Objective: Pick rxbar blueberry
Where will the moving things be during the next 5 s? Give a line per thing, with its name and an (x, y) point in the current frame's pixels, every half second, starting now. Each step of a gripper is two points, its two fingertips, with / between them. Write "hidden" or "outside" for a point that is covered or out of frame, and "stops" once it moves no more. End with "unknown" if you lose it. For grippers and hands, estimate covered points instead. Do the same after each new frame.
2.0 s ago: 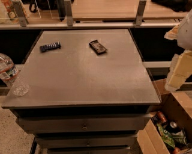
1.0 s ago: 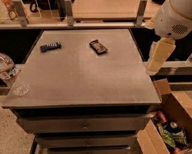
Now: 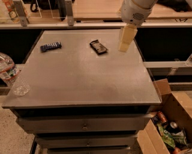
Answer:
robot gripper: (121, 54)/(118, 13) (112, 50)/(109, 12) (104, 49)/(102, 12) (97, 49)/(95, 14) (89, 48)/(89, 15) (83, 48)/(83, 17) (78, 49)/(78, 20) (77, 49)/(78, 20) (72, 50)/(74, 21) (66, 50)/(70, 21) (62, 51)/(67, 22)

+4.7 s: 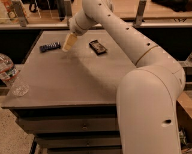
robot gripper: (64, 51)/(69, 22) (61, 51)/(65, 23) (57, 51)/(62, 24) (54, 51)/(60, 25) (53, 53)/(58, 26) (52, 54)/(57, 27) (51, 54)/(56, 28) (50, 55)/(55, 28) (50, 56)/(56, 30) (50, 57)/(56, 31) (50, 57)/(56, 34)

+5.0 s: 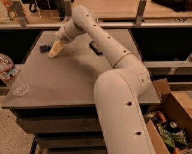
blue RXBAR snack bar: (50, 47) (50, 48) (49, 48) (49, 48) (49, 49) (49, 49) (49, 49) (49, 46) (50, 37) (49, 31) (50, 29)
robot gripper: (50, 57)/(56, 34) (50, 55)/(53, 39) (50, 54)/(51, 42) (50, 52)/(51, 44) (50, 50)/(50, 45) (50, 50)/(50, 45) (50, 50)/(50, 45) (50, 46)/(50, 42) (49, 34)/(49, 31) (49, 27)/(48, 25) (50, 24)/(50, 22)

